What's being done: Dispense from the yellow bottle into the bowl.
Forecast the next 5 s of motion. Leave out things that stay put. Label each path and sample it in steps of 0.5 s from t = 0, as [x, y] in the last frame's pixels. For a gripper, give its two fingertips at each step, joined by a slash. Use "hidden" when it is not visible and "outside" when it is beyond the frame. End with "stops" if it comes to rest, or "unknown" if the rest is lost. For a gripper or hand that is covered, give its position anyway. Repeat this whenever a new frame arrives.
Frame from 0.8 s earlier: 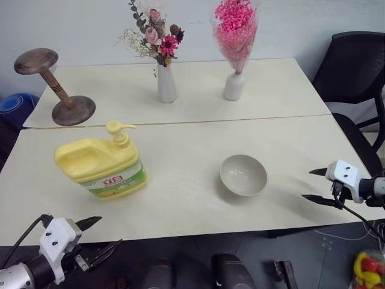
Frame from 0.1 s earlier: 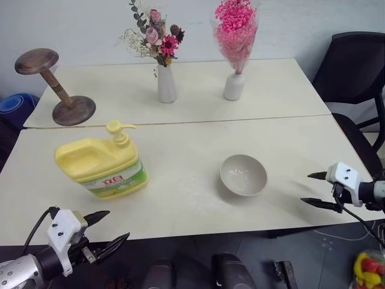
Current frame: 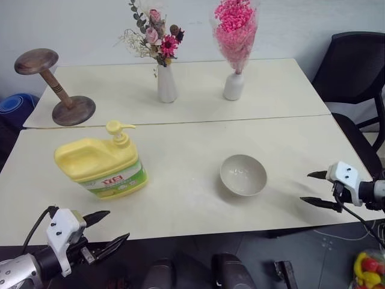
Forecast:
grey ceramic bowl: [243, 175] [241, 175] [239, 172] [236, 170] [206, 151] [154, 123] [136, 121] [131, 122] [127, 122] stops
yellow pump bottle: [103, 164] [101, 163] [101, 163] [101, 163] [99, 164] [93, 166] [86, 169] [85, 169] [84, 169] [82, 170] [81, 172]
left gripper: [110, 212]/[130, 233] [134, 191]/[141, 234] [132, 175]/[140, 216] [130, 159]/[138, 199] [106, 131]/[117, 165] [79, 108]/[89, 125] [93, 116]/[95, 120] [96, 119]/[98, 122] [100, 120]/[102, 123] [101, 118]/[104, 123] [102, 116]/[106, 123]
right gripper: [307, 175]/[300, 197] [251, 179]/[250, 211] [243, 181]/[242, 203] [235, 183]/[233, 195] [208, 167]/[206, 175] [165, 140]/[166, 150] [151, 136]/[154, 147] [147, 138]/[150, 149] [144, 138]/[148, 149] stops

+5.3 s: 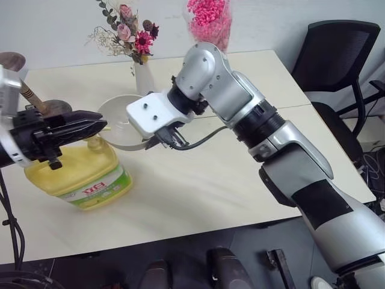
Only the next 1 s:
grey ceramic bowl: [126, 122] [214, 154] [222, 152]
yellow pump bottle: [80, 172] [84, 170] [91, 167]
left gripper: [103, 115]/[108, 123] [48, 137]/[70, 172] [44, 153]/[64, 188]
right gripper: [142, 140]/[145, 150] [220, 169]/[220, 175] [245, 139]/[245, 156]

